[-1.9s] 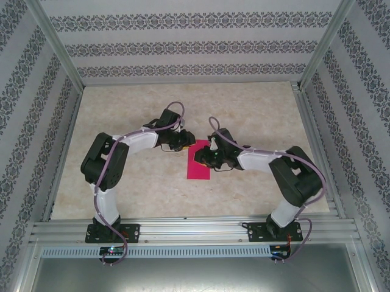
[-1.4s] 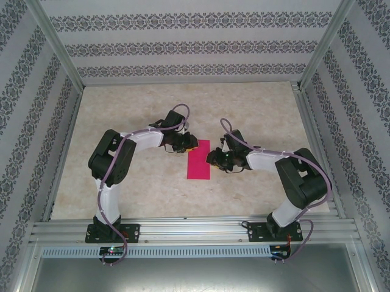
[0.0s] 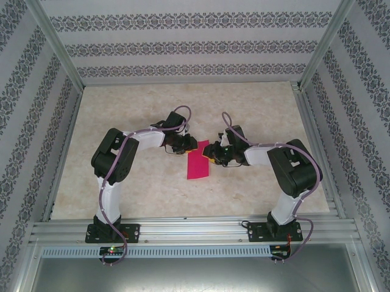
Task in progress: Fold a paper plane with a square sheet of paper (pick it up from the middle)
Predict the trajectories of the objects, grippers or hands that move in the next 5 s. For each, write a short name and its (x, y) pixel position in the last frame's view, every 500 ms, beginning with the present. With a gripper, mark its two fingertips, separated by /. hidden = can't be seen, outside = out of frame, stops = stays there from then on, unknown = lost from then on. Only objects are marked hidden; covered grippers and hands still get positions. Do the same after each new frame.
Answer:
robot's left gripper: (193, 150)/(197, 149) (193, 149)/(202, 150) (203, 175)/(212, 185) (200, 174)/(205, 180) (204, 174)/(205, 174) (199, 170)/(199, 171) (197, 170)/(197, 170) (193, 168)/(194, 168) stops
robot's right gripper: (203, 154)/(206, 157) (206, 158)/(206, 158) (206, 159)/(206, 159) (206, 158)/(207, 159) (205, 158)/(207, 160) (209, 151)/(212, 153) (202, 148)/(203, 148) (202, 151)/(203, 152) stops

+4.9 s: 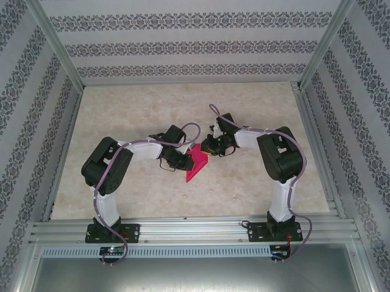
robot's right gripper: (201, 151)/(203, 152) (203, 147)/(205, 148) (205, 165)/(206, 165) (191, 175)/(192, 175) (190, 176)/(190, 176) (190, 178)/(190, 178) (190, 179)/(190, 179) (187, 177)/(187, 178) (194, 170)/(194, 170) stops

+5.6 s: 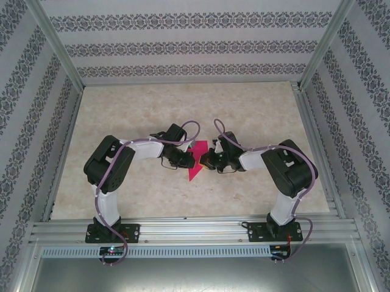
robot's left gripper: (193, 167)/(194, 167) (193, 167)/(194, 167) (193, 167)/(194, 167) (193, 167)/(194, 167) (193, 167)/(194, 167) (192, 167)/(194, 167) (183, 155)/(189, 156) (188, 165)/(189, 165) stops
robot's right gripper: (199, 163)/(199, 163) (202, 156)/(203, 156) (203, 158)/(203, 158) (205, 155)/(206, 155) (206, 156)/(207, 156) (201, 157)/(201, 157) (199, 158)/(199, 158) (199, 158)/(199, 158) (205, 150)/(209, 152) (206, 157)/(210, 160) (203, 157)/(207, 160)

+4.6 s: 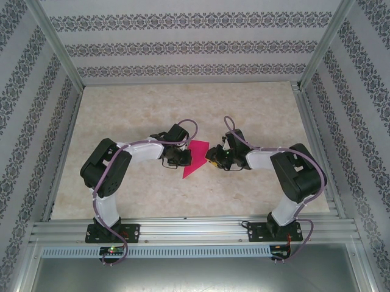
robot's left gripper: (188, 164)/(190, 164) (188, 163)/(189, 163) (188, 159)/(190, 159) (186, 160)/(187, 160) (186, 160)/(188, 160) (186, 159)/(188, 159) (185, 157)/(190, 157) (182, 162)/(189, 162) (185, 166)/(194, 167) (184, 167)/(195, 172) (186, 166)/(196, 171)
robot's right gripper: (206, 158)/(210, 161) (202, 156)/(206, 160) (205, 156)/(209, 160) (204, 157)/(208, 161) (204, 155)/(208, 160) (203, 155)/(207, 159) (197, 151)/(201, 155) (198, 147)/(201, 150) (201, 151)/(201, 151) (200, 150)/(201, 152) (198, 147)/(200, 149)

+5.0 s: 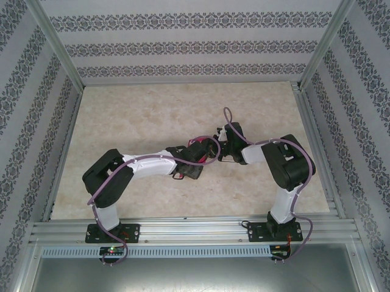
robot's left gripper: (186, 166)/(196, 171) (186, 166)/(192, 169) (187, 167)/(190, 168) (191, 168)/(193, 169) (192, 167)/(194, 168) (192, 167)/(193, 167) (189, 167)/(190, 167) (189, 168)/(190, 167) (186, 167)/(190, 166) (185, 169)/(189, 168) (187, 169)/(187, 169)
robot's right gripper: (198, 147)/(200, 149) (198, 146)/(200, 149) (198, 147)/(201, 150) (206, 141)/(211, 145) (203, 150)/(206, 152) (194, 153)/(195, 154) (193, 153)/(194, 154) (189, 153)/(190, 154) stops

